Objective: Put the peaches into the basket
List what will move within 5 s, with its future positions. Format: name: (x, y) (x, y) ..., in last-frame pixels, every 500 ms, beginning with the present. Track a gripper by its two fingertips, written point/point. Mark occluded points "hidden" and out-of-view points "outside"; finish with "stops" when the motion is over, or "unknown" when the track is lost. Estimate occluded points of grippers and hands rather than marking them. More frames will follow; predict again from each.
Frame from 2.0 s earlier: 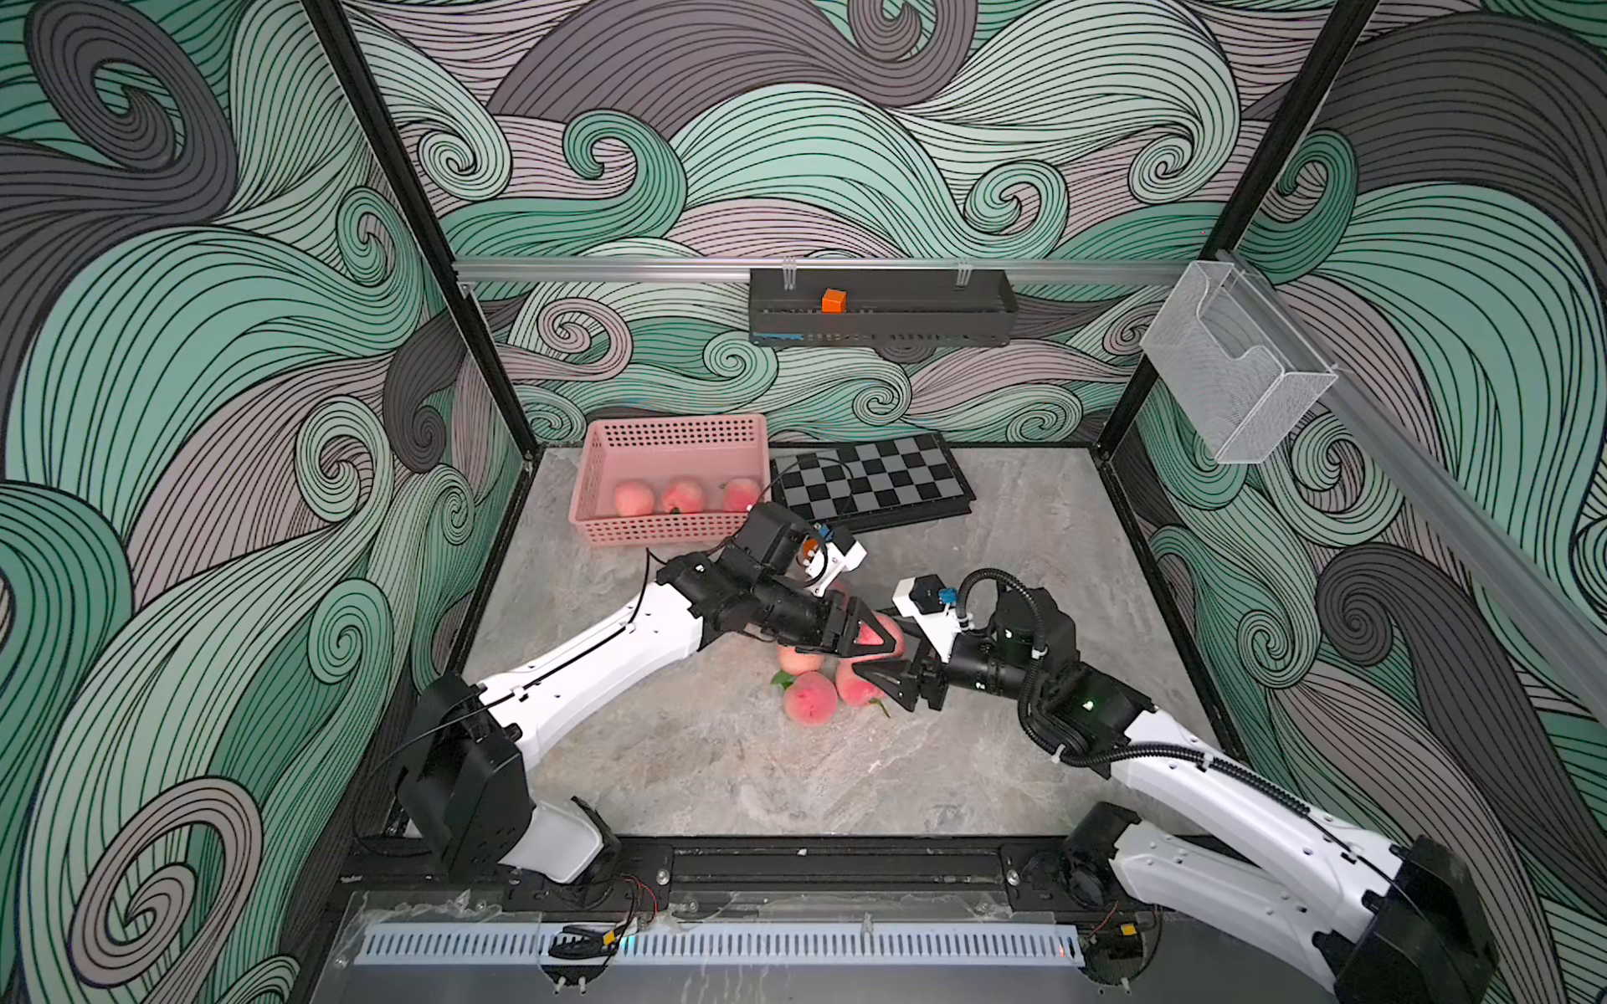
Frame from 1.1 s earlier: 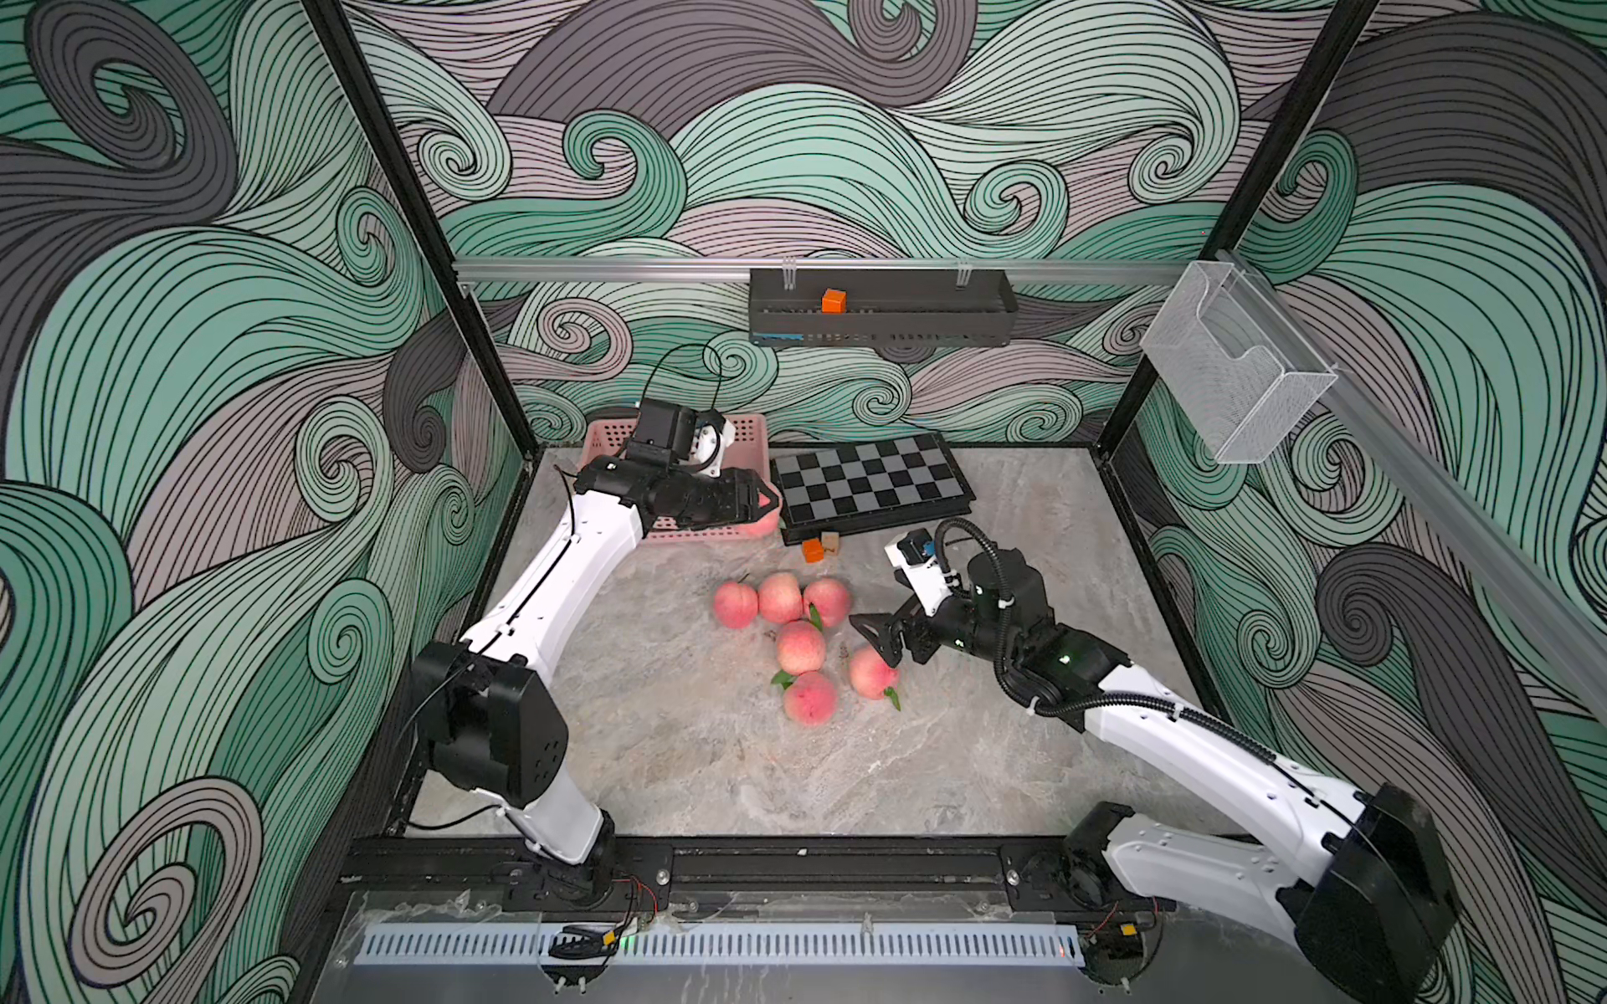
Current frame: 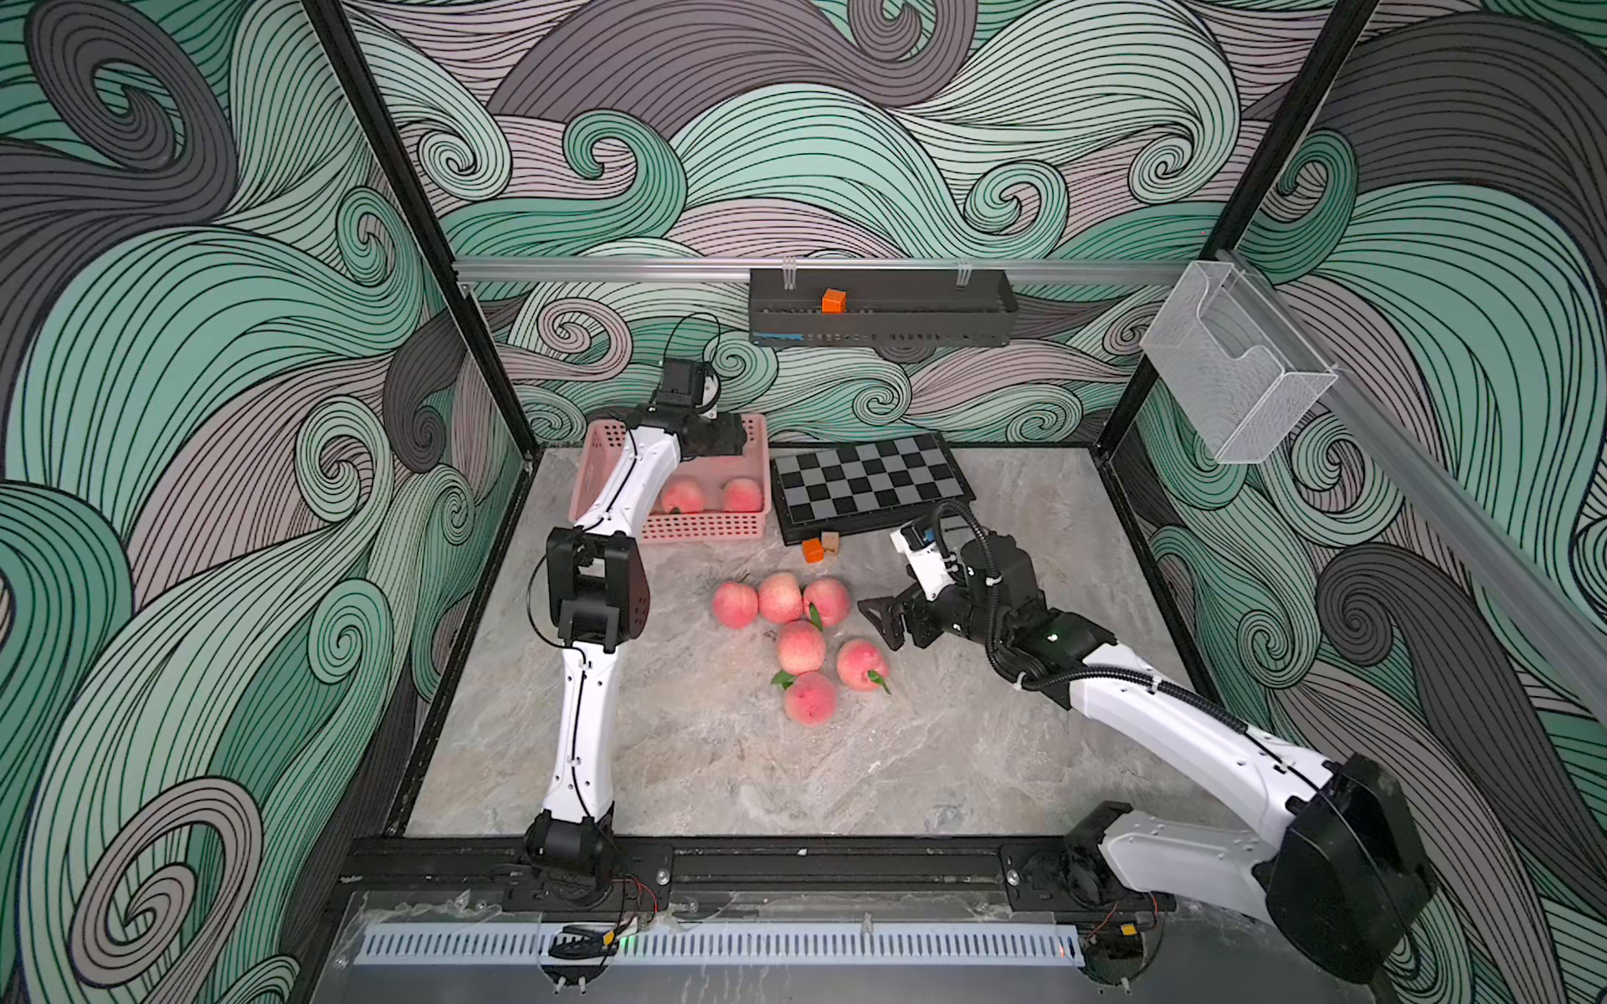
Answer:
robot's left gripper: (709, 439)/(744, 437) (714, 444)/(748, 444) (718, 454)/(750, 455) (720, 457)/(752, 457) (715, 457)/(759, 458) (701, 421)/(750, 424) (699, 458)/(757, 463) (721, 575)/(778, 593) (737, 643)/(791, 660) (761, 660)/(812, 673) (765, 659)/(816, 669)
robot's right gripper: (860, 605)/(907, 571) (855, 614)/(901, 582) (858, 617)/(904, 585) (862, 614)/(910, 583) (864, 613)/(912, 583) (874, 638)/(922, 608) (880, 672)/(927, 639) (878, 678)/(927, 645) (864, 680)/(911, 649) (854, 686)/(899, 657) (848, 683)/(886, 658)

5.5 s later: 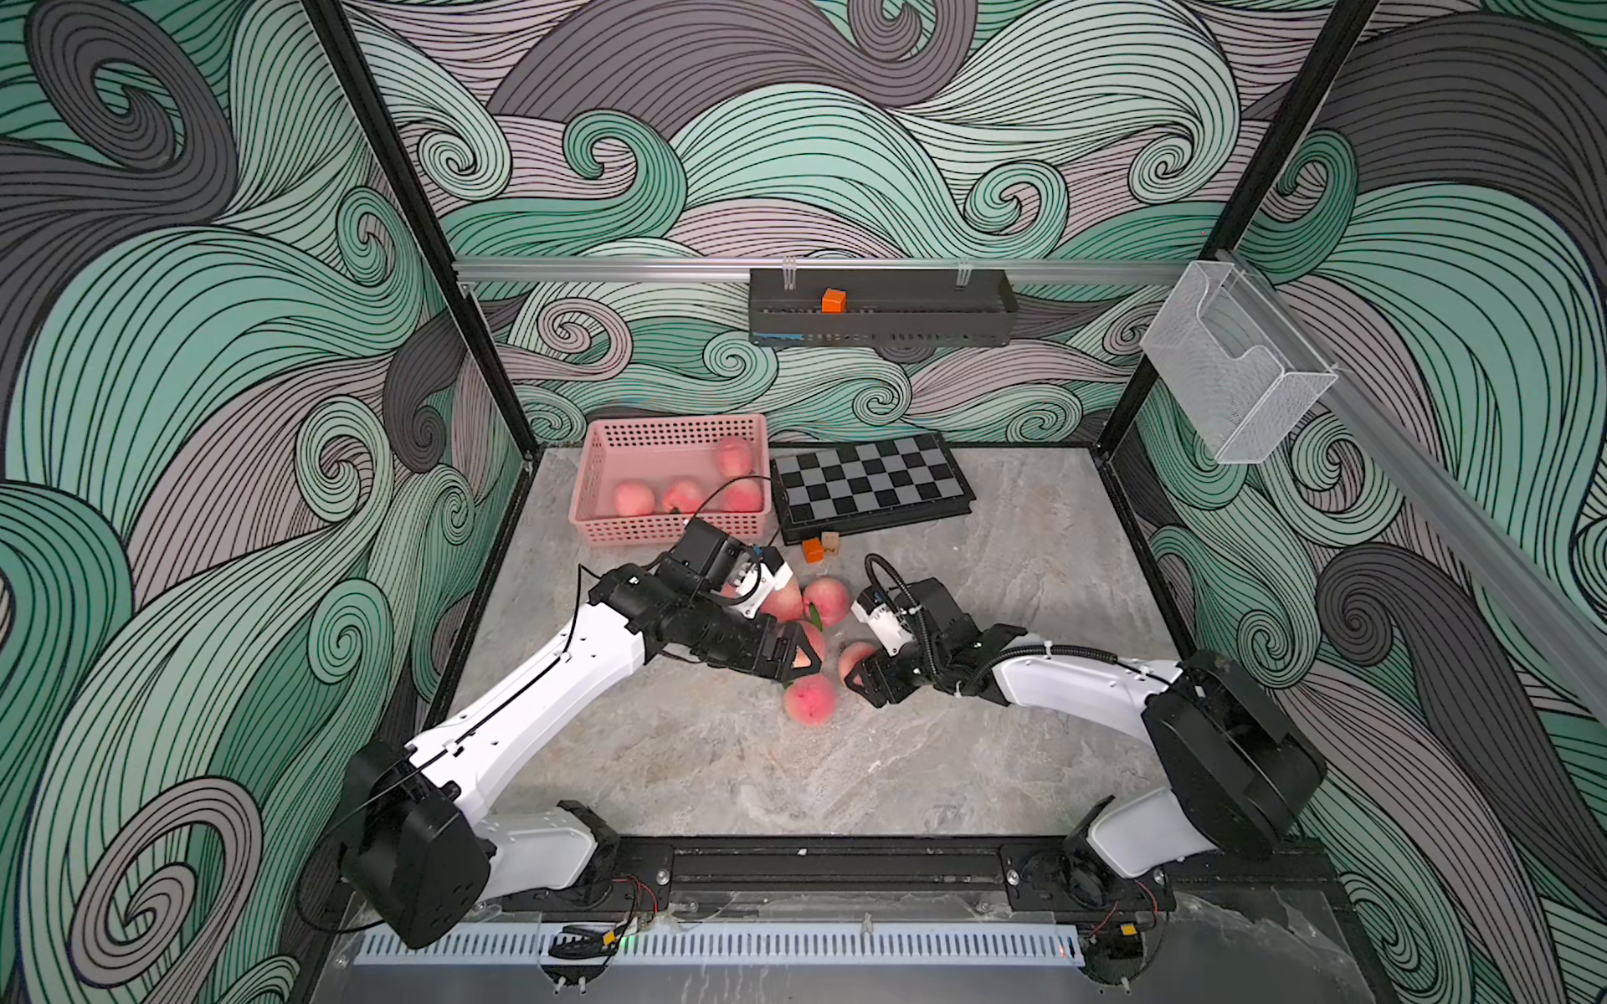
pink peach: (861, 665) (863, 646) (858, 645) (853, 650) (852, 650) (835, 632) (780, 565) (723, 486) (697, 453) stops
robot's left gripper: (767, 659)/(818, 668) (777, 653)/(826, 660) (803, 644)/(847, 647) (826, 648)/(868, 651) (838, 650)/(870, 652) (828, 631)/(861, 634) (768, 559)/(806, 558) (697, 487)/(740, 483) (677, 451)/(718, 446) (672, 443)/(710, 440) (668, 448)/(704, 445)
robot's right gripper: (848, 683)/(881, 661) (852, 670)/(881, 639) (848, 672)/(871, 629) (842, 681)/(862, 634) (839, 679)/(860, 632) (833, 672)/(864, 612) (833, 661)/(867, 603) (834, 636)/(872, 589) (833, 631)/(871, 588) (825, 631)/(862, 590) (818, 632)/(854, 592)

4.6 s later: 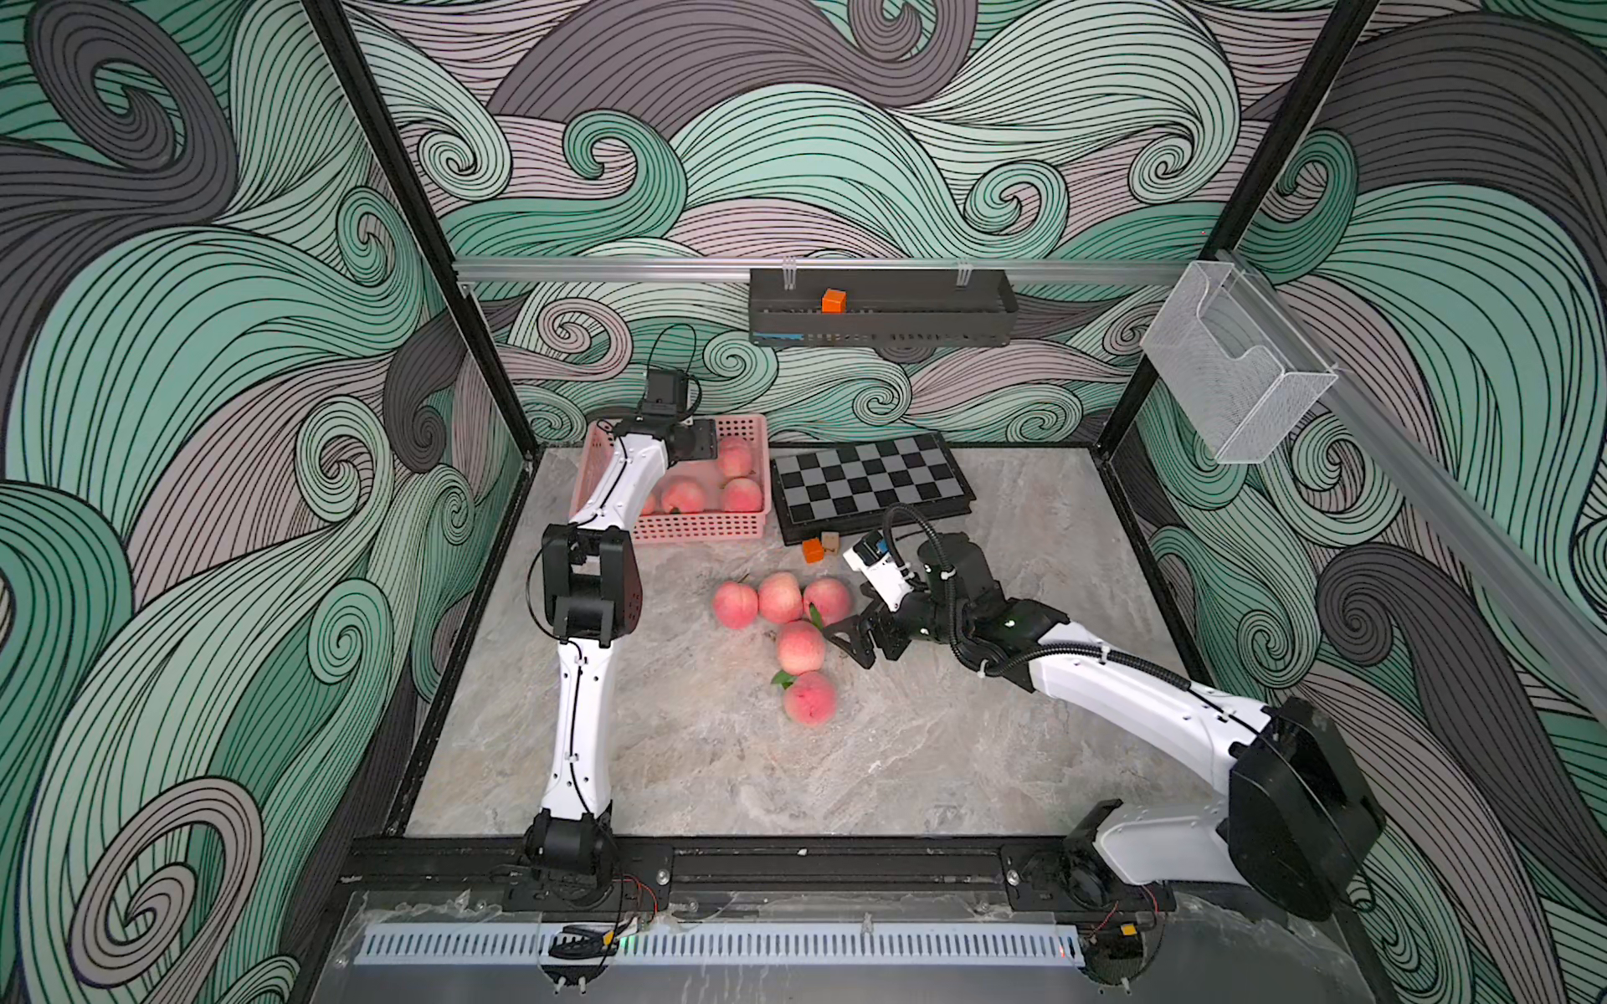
robot's left gripper: (672, 443)/(710, 440) (666, 448)/(703, 445) (667, 452)/(703, 448) (669, 456)/(705, 452) (667, 460)/(709, 455) (660, 461)/(707, 457) (677, 445)/(735, 445) (685, 576)/(746, 581) (709, 675)/(762, 671) (714, 697)/(766, 688) (720, 705)/(770, 691)
robot's right gripper: (824, 632)/(861, 591) (818, 632)/(854, 592) (815, 630)/(851, 589) (816, 630)/(851, 590) (817, 628)/(853, 588) (822, 624)/(859, 585) (828, 670)/(869, 623) (836, 719)/(877, 673) (820, 723)/(863, 681) (801, 726)/(842, 686) (793, 723)/(829, 688)

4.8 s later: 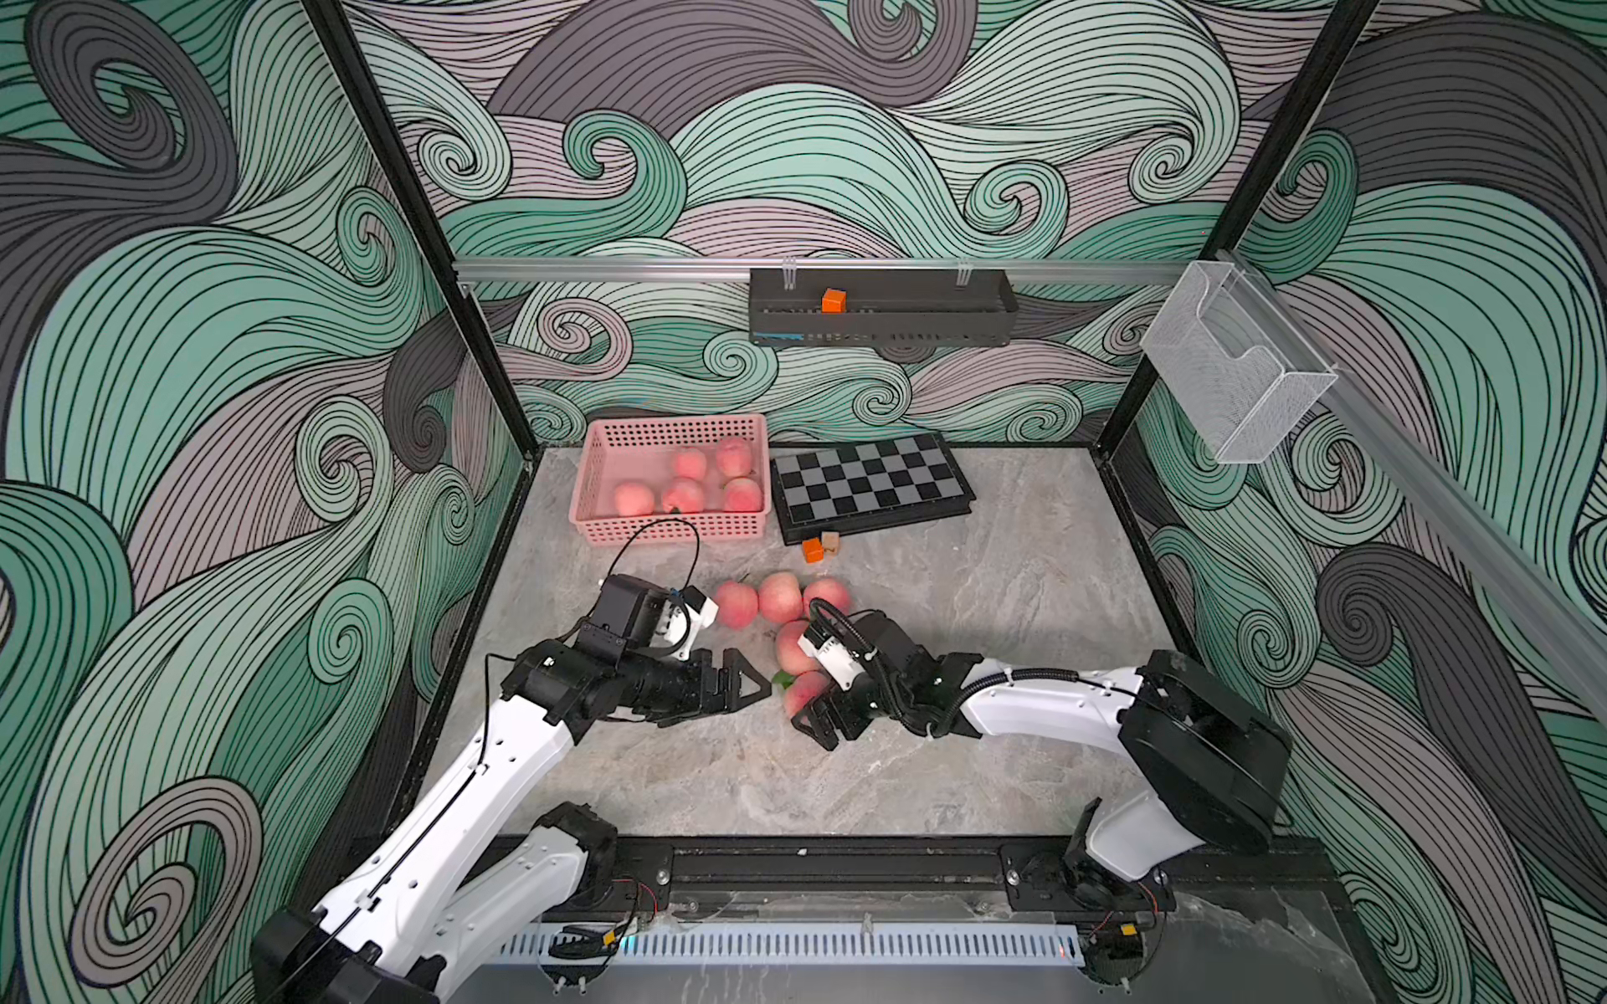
pink peach: (808, 698) (807, 696) (811, 687) (816, 673) (814, 673) (813, 671) (809, 636) (768, 542) (723, 481) (689, 458) (659, 456)
robot's left gripper: (719, 704)/(769, 691) (721, 707)/(771, 692) (733, 699)/(780, 680) (763, 688)/(806, 669) (789, 683)/(829, 667) (797, 685)/(832, 672) (798, 655)/(833, 646) (749, 542)/(788, 529) (693, 472)/(733, 461) (666, 461)/(706, 455) (630, 460)/(668, 452)
robot's right gripper: (794, 723)/(833, 686) (794, 715)/(825, 686) (802, 711)/(828, 678) (802, 700)/(825, 655) (802, 704)/(823, 656) (801, 704)/(822, 654) (796, 684)/(826, 624) (789, 605)/(822, 555) (774, 563)/(807, 522) stops

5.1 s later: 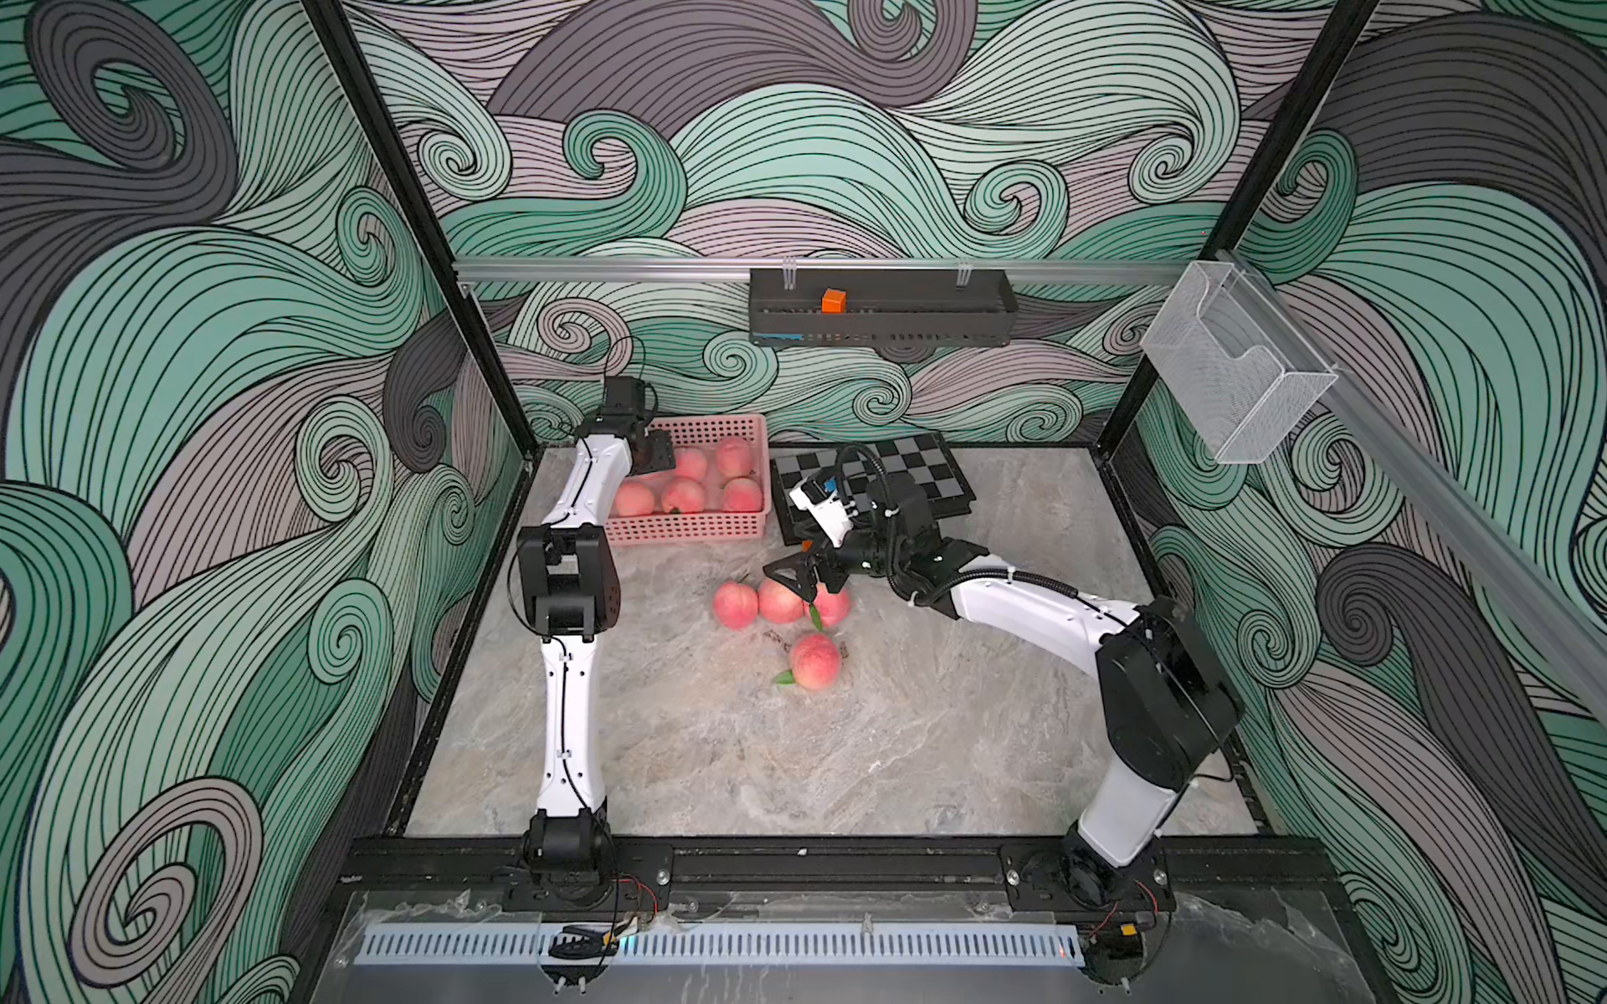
robot's left gripper: (630, 464)/(668, 456) (621, 466)/(658, 460) (620, 466)/(658, 461) (615, 466)/(662, 460) (596, 421)/(650, 414) (641, 483)/(704, 483) (684, 597)/(747, 600) (720, 661)/(777, 660) (725, 675)/(781, 671) stops
robot's right gripper: (766, 569)/(795, 531) (763, 569)/(792, 531) (762, 572)/(791, 535) (765, 569)/(794, 532) (780, 562)/(814, 524) (811, 618)/(849, 574) (825, 674)/(865, 632) (810, 683)/(850, 646) (800, 677)/(840, 644) stops

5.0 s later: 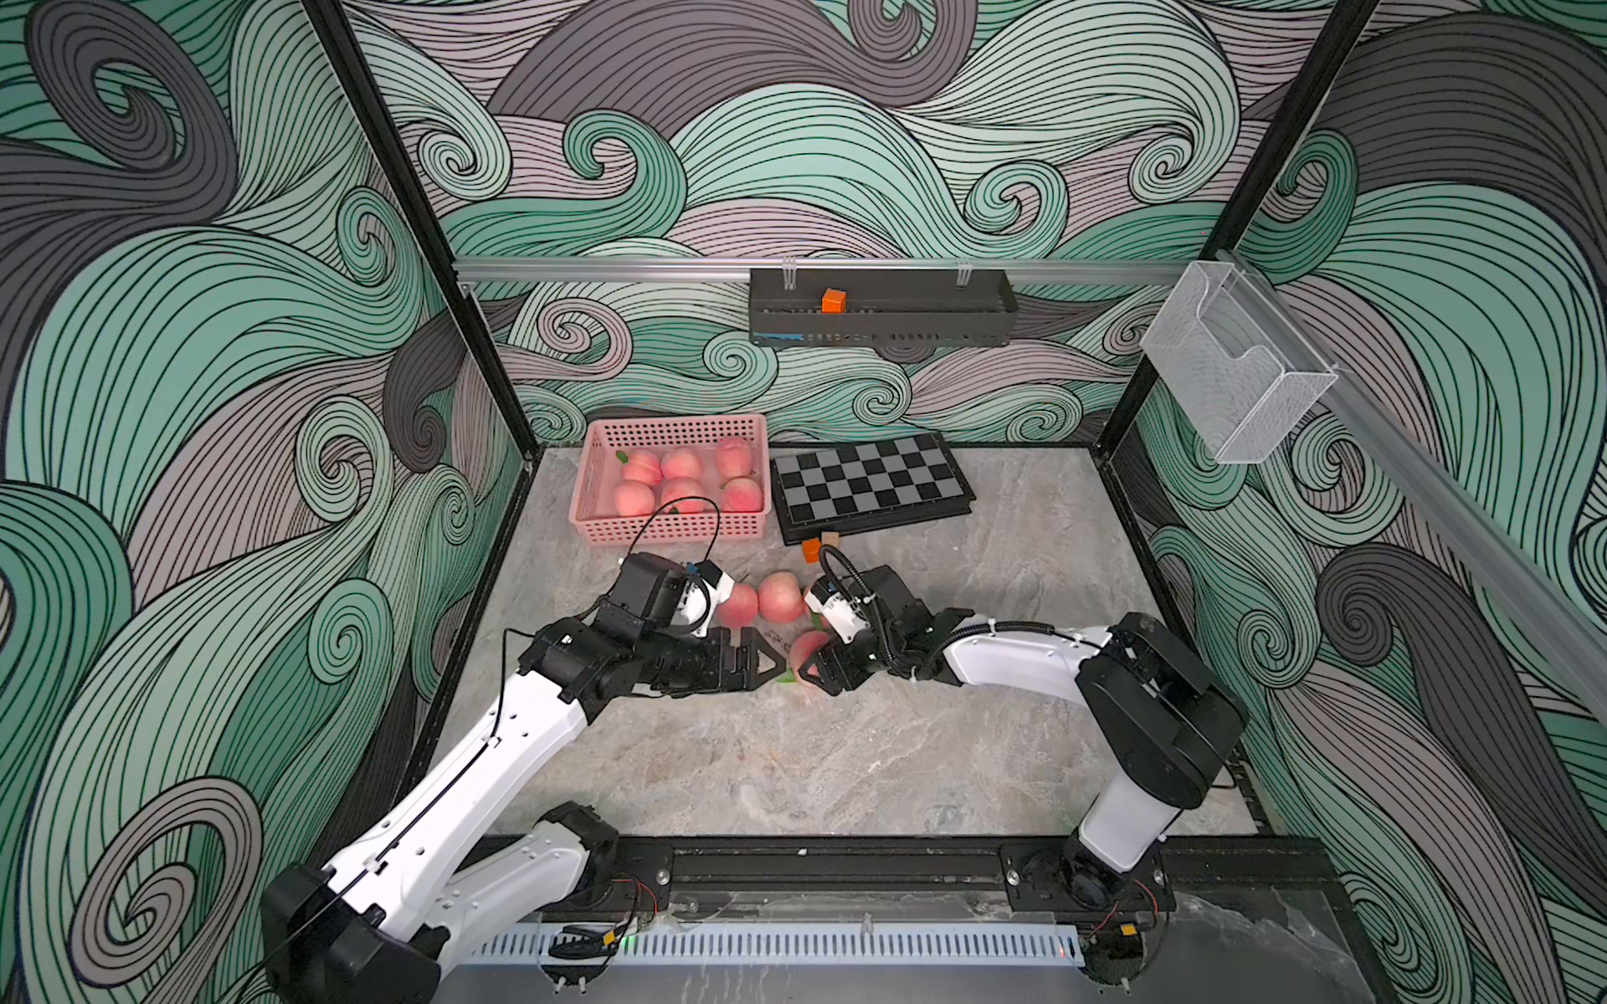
pink peach with leaf: (811, 658) (819, 643) (826, 640) (831, 640) (827, 640) (802, 592) (758, 508) (730, 456) (713, 445) (706, 455) (708, 459)
robot's left gripper: (730, 675)/(783, 667) (740, 671)/(791, 661) (765, 662)/(817, 655) (791, 656)/(842, 651) (806, 658)/(845, 653) (786, 606)/(825, 603) (735, 514)/(776, 509) (718, 456)/(758, 451) (694, 448)/(732, 444) (691, 456)/(727, 456) (693, 457)/(729, 459)
robot's right gripper: (802, 673)/(833, 651) (810, 666)/(835, 633) (811, 672)/(831, 629) (813, 676)/(832, 631) (812, 676)/(832, 628) (816, 660)/(846, 605) (832, 600)/(869, 553) stops

